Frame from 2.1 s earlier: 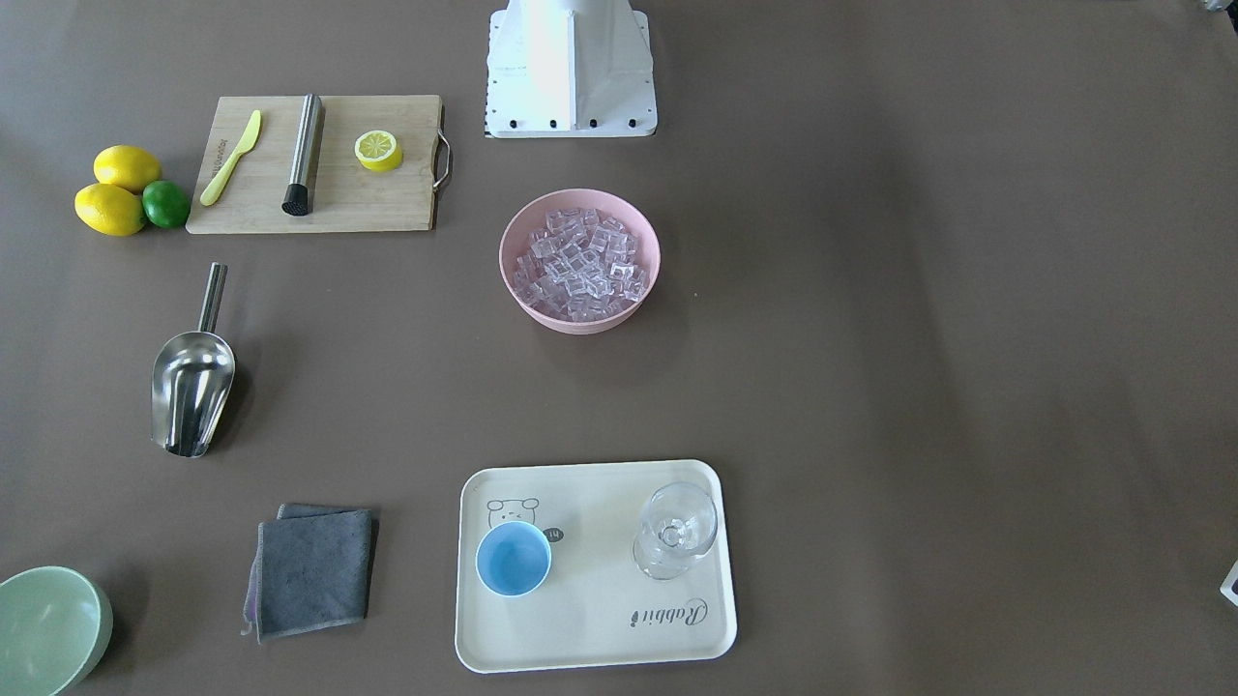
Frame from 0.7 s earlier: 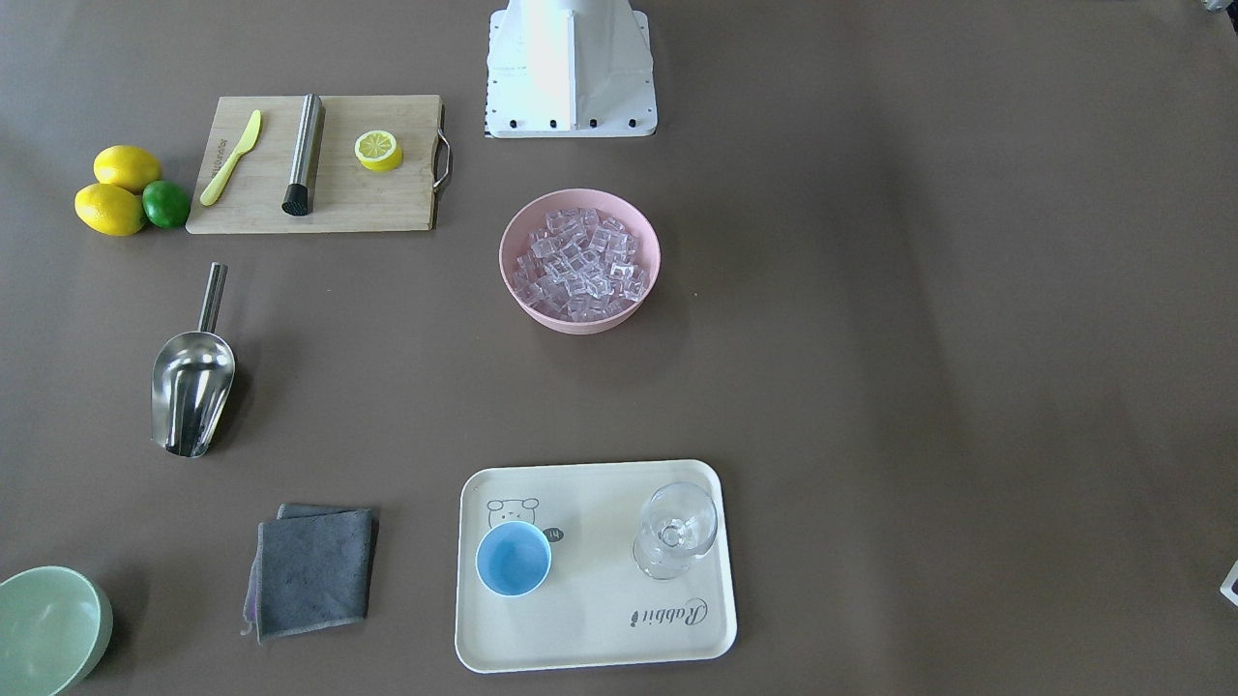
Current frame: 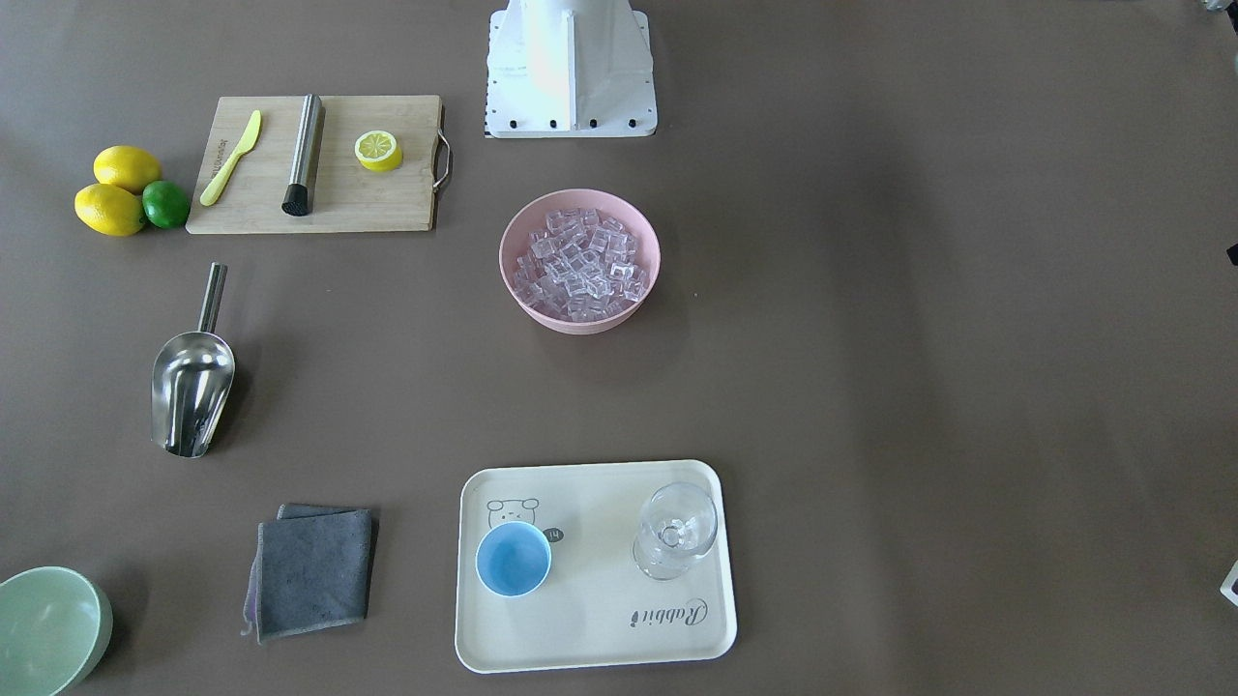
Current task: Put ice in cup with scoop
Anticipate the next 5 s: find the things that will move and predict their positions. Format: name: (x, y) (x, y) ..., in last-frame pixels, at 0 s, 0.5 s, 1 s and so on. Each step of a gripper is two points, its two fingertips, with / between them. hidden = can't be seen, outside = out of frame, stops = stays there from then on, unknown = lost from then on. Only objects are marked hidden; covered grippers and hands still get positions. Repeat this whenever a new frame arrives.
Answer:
metal scoop: (195, 373) (195, 373) (195, 373) (195, 373) (195, 373) (195, 373) (195, 371) (209, 348) (248, 288) (267, 236) (304, 200)
left gripper: outside outside (141, 256)/(61, 253) (178, 274)/(96, 279) (216, 293)/(131, 306) (243, 307)/(164, 325) (229, 306)/(188, 314) (225, 283)/(208, 285) (239, 219)/(221, 222) (215, 183)/(203, 190) (214, 171)/(208, 182)
right gripper: outside outside (1073, 303)/(1145, 328) (986, 298)/(1050, 338) (899, 292)/(954, 348) (815, 281)/(861, 350) (743, 250)/(778, 320) (689, 231)/(713, 301) (667, 235)/(684, 300) (661, 247)/(671, 310) (657, 253)/(657, 318)

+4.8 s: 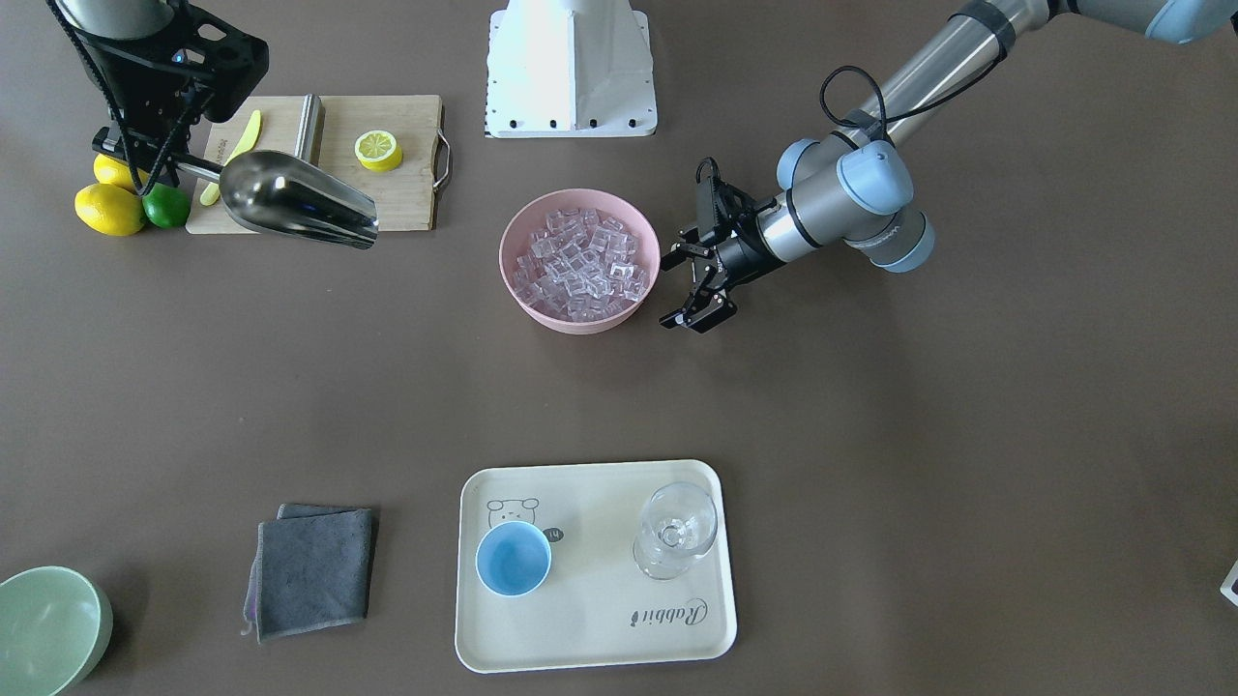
metal scoop: (279, 193) (339, 210) (402, 208) (437, 216) (453, 227) (469, 230) (480, 233) (487, 236) (494, 238) (504, 245) (517, 255)
left gripper: (184, 159)/(178, 170) (255, 188)/(249, 199) (327, 187)/(321, 200) (371, 196)/(364, 210) (393, 207)/(385, 221) (409, 202)/(400, 216) (421, 200)/(412, 214) (430, 203)/(420, 216) (439, 206)/(429, 219) (450, 213)/(440, 226) (463, 226)/(454, 238)
right gripper: (660, 261)/(663, 323) (654, 241)/(647, 312) stops

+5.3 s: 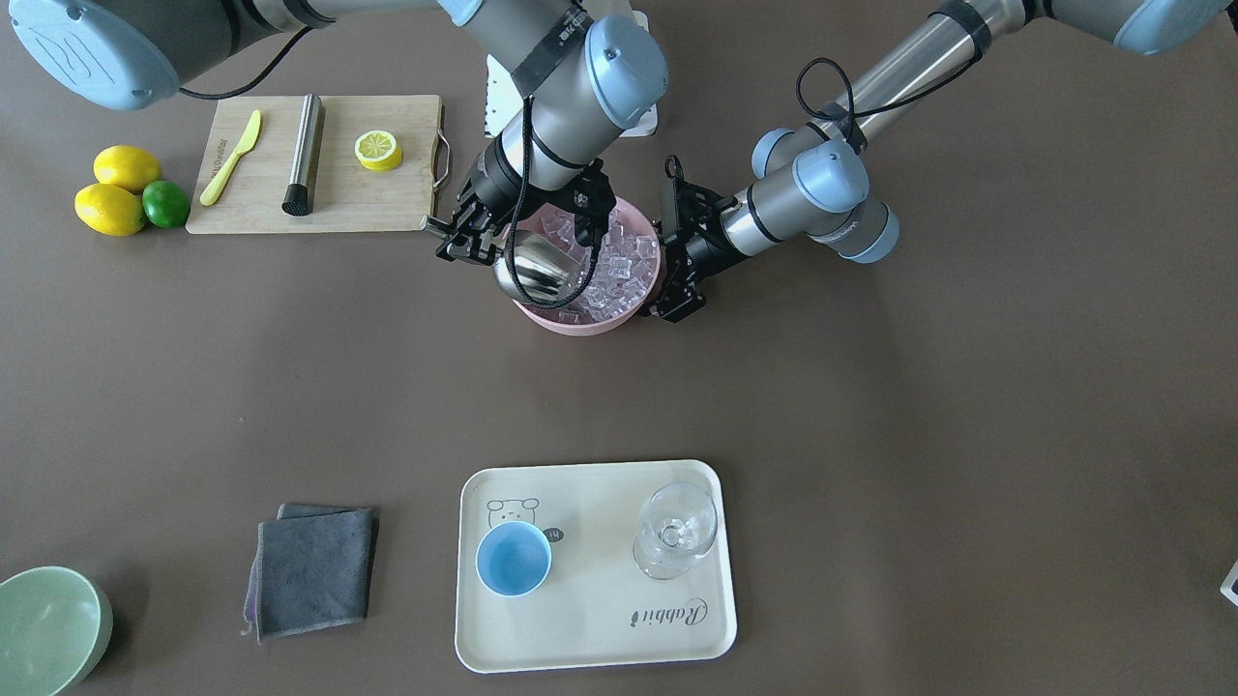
metal scoop: (526, 261) (528, 266) (530, 271) (533, 275) (537, 279) (542, 280) (546, 271) (550, 263) (559, 258) (564, 249) (568, 239)
small heap of clear ice cubes: (592, 282) (595, 287) (598, 292) (600, 296) (603, 299) (605, 300) (603, 293) (602, 285) (614, 277) (604, 265) (587, 252)
clear ice cube: (631, 294) (633, 299) (635, 306) (640, 321) (663, 355) (694, 392) stops
clear ice cube: (625, 284) (626, 288) (627, 293) (629, 299) (633, 305) (639, 314) (651, 336) (662, 356) stops
clear ice cube: (607, 300) (609, 305) (611, 310) (611, 313) (614, 316) (618, 320) (624, 334) (630, 347) (641, 363) (644, 373) (643, 382)
clear ice cube: (600, 292) (602, 296) (604, 300) (608, 302) (612, 305) (618, 308) (623, 308) (626, 311) (620, 336) stops
left gripper: (472, 234)/(462, 246) (473, 238)/(463, 251) (474, 242)/(464, 256) (471, 246)/(462, 259) (473, 248)/(464, 262) (478, 248)/(468, 261) (477, 241)/(468, 253) (476, 234)/(469, 245) (484, 231)/(478, 242) (487, 222)/(481, 234) (490, 210)/(483, 223)
right gripper: (656, 240)/(644, 311) (657, 241)/(645, 312) (658, 242)/(646, 313) (658, 242)/(646, 313) (658, 242)/(647, 313) (659, 245)/(650, 316) (664, 264)/(660, 332) (669, 280)/(669, 346) stops

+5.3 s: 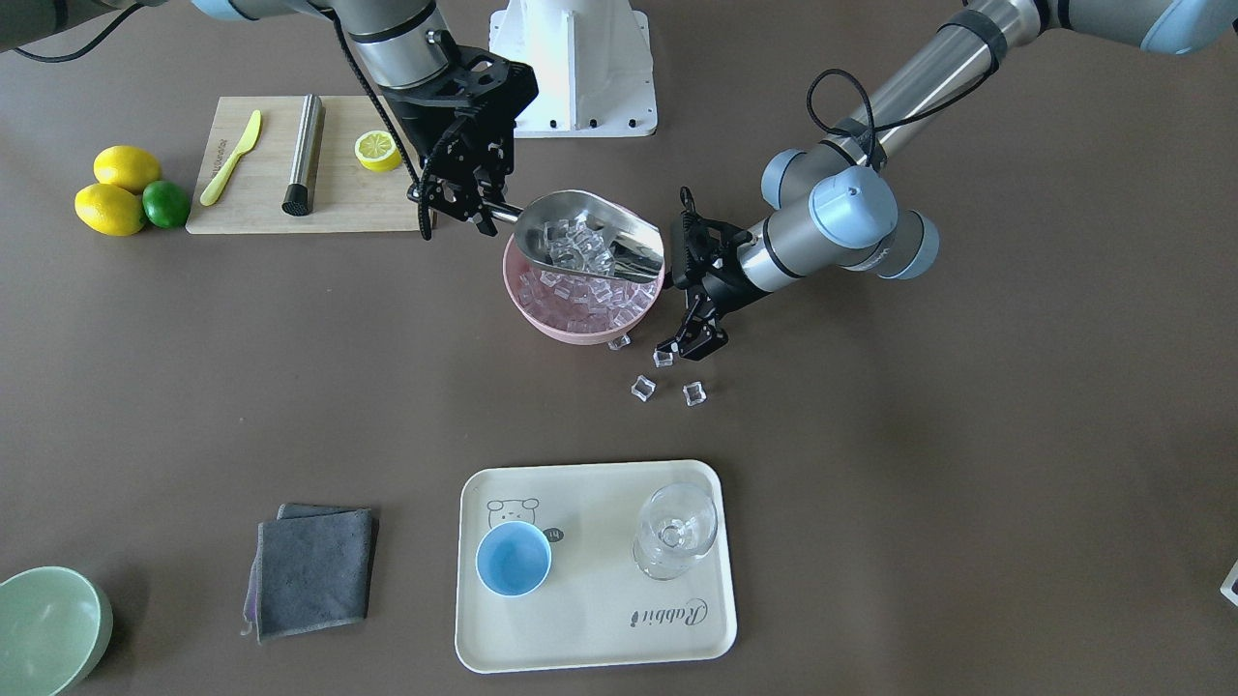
metal scoop: (571, 232) (471, 285) (429, 315) (408, 412) (421, 448) (439, 462) (447, 455) (455, 448) (456, 442) (388, 418) (298, 387)
small heap of clear ice cubes: (576, 244) (484, 300) (445, 333) (417, 417) (428, 452) (447, 476) (467, 505) (487, 534) (511, 566) stops
left gripper: (491, 203)/(484, 217) (399, 247)/(387, 258) (364, 272)/(352, 285) (364, 341)/(349, 351) (388, 377)/(372, 387) (415, 400)/(398, 409) (431, 397)/(413, 405) (445, 394)/(428, 402) (450, 393)/(432, 401) (378, 363)/(361, 370) (282, 323)/(265, 329)
right gripper: (671, 282)/(660, 348) (669, 279)/(671, 348) (689, 281)/(699, 349) (776, 300)/(812, 369) (887, 344)/(950, 404) (979, 383)/(1064, 435) outside outside outside outside outside

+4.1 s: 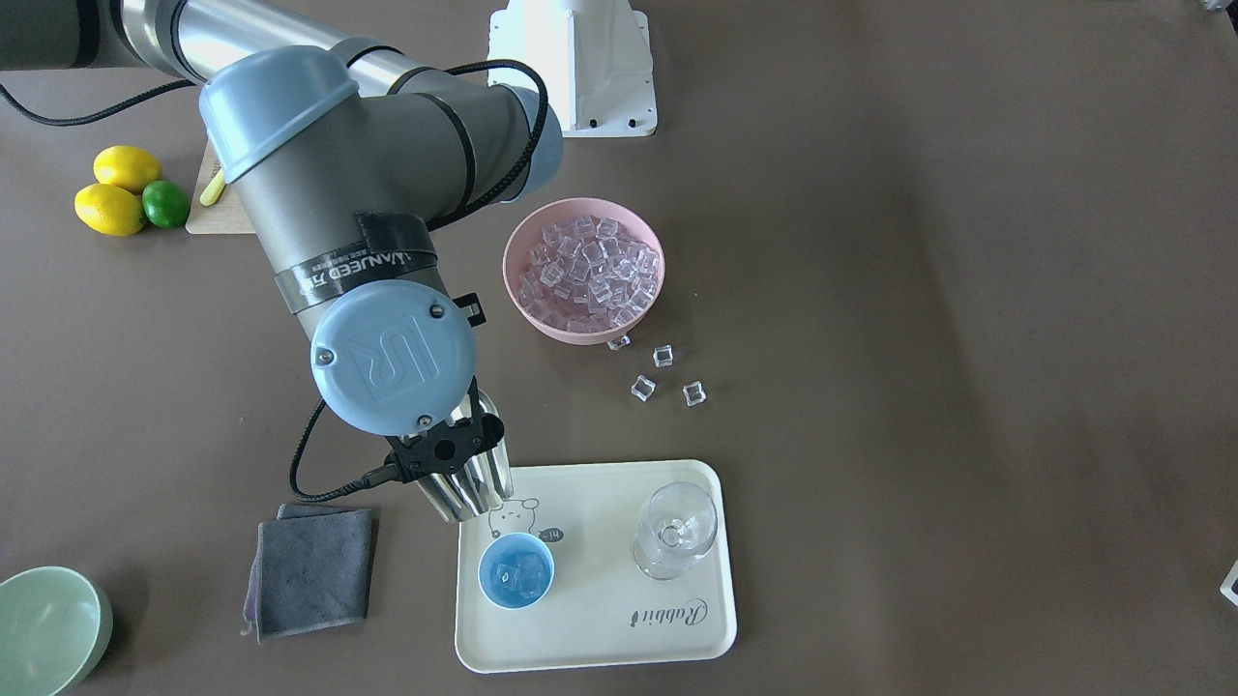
metal scoop: (457, 441) (366, 410) (276, 379) (195, 379) (150, 399) (158, 402) (172, 400) stops
left gripper: (451, 392)/(433, 400) (355, 353)/(337, 360) (258, 313)/(241, 319) (191, 305)/(173, 309) (160, 322)/(143, 324) (172, 330)/(155, 331) (190, 334)/(172, 334) outside outside outside outside

